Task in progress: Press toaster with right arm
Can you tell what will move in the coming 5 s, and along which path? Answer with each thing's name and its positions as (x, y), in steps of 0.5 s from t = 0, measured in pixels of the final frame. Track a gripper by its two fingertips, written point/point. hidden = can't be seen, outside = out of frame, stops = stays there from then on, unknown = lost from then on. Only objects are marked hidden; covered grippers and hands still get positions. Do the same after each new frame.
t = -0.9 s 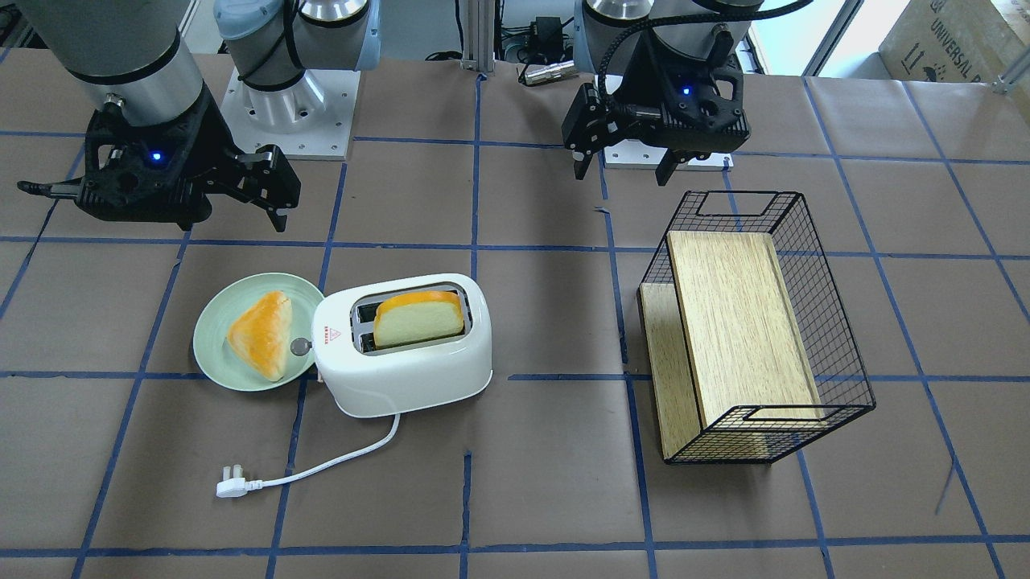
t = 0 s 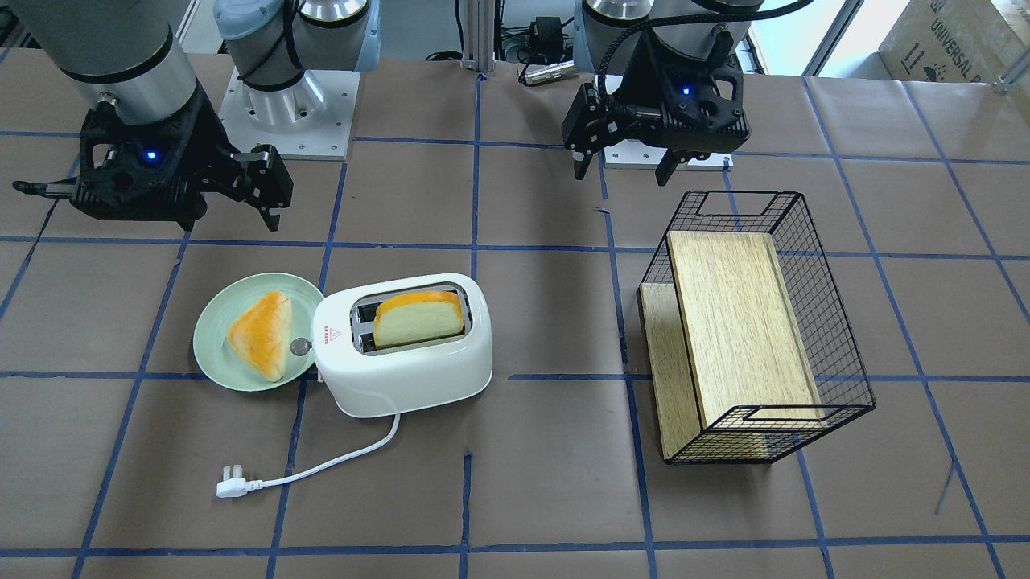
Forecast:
left gripper: (274, 228)/(188, 228) (262, 244)/(206, 244) (251, 260)/(224, 260) (248, 279)/(242, 279) (266, 303)/(260, 303) (284, 327)/(279, 327) (298, 349)/(293, 349) (303, 361)/(298, 361) stops

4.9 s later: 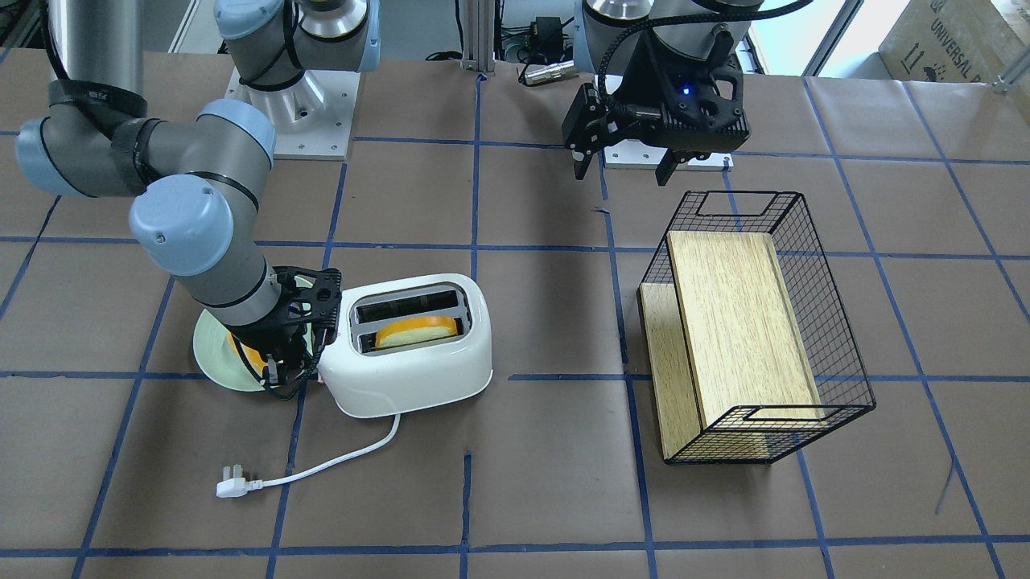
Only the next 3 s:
bread slice with orange crust: (418, 346) (418, 335) (418, 324) stops
left gripper: (307, 372)/(303, 372) (289, 337)/(283, 337) (270, 302)/(263, 302) (260, 270)/(246, 269) (251, 239)/(231, 238) (264, 228)/(210, 227) (286, 227)/(187, 227)

